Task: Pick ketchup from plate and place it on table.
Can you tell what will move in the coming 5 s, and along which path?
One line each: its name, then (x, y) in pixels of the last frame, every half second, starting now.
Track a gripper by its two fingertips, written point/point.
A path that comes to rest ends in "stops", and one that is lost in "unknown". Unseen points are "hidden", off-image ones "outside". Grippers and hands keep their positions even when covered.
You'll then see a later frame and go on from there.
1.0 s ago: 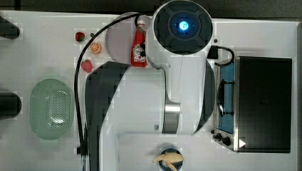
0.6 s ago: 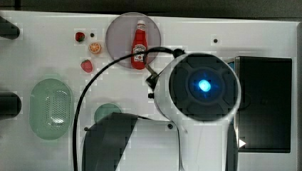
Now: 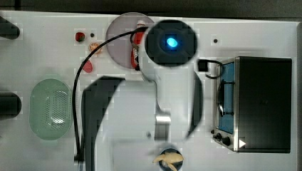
red ketchup bottle: (139, 46) hidden hidden hidden hidden hidden hidden hidden hidden hidden (167, 76)
gripper: (169, 90)/(147, 70) (158, 83)/(137, 70) (155, 67)/(134, 60) (156, 48)/(135, 46) (152, 48)/(133, 46) (150, 48)/(131, 47) (147, 46)/(133, 45) (147, 45)/(134, 44) (150, 36)/(135, 34) (171, 42)/(151, 37) (173, 83)/(156, 78)

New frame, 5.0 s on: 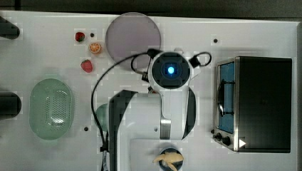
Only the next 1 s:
red ketchup bottle: (167, 76) (164, 92) hidden
gripper: (173, 86)/(156, 81) (170, 100)/(155, 96) (169, 106)/(151, 101)

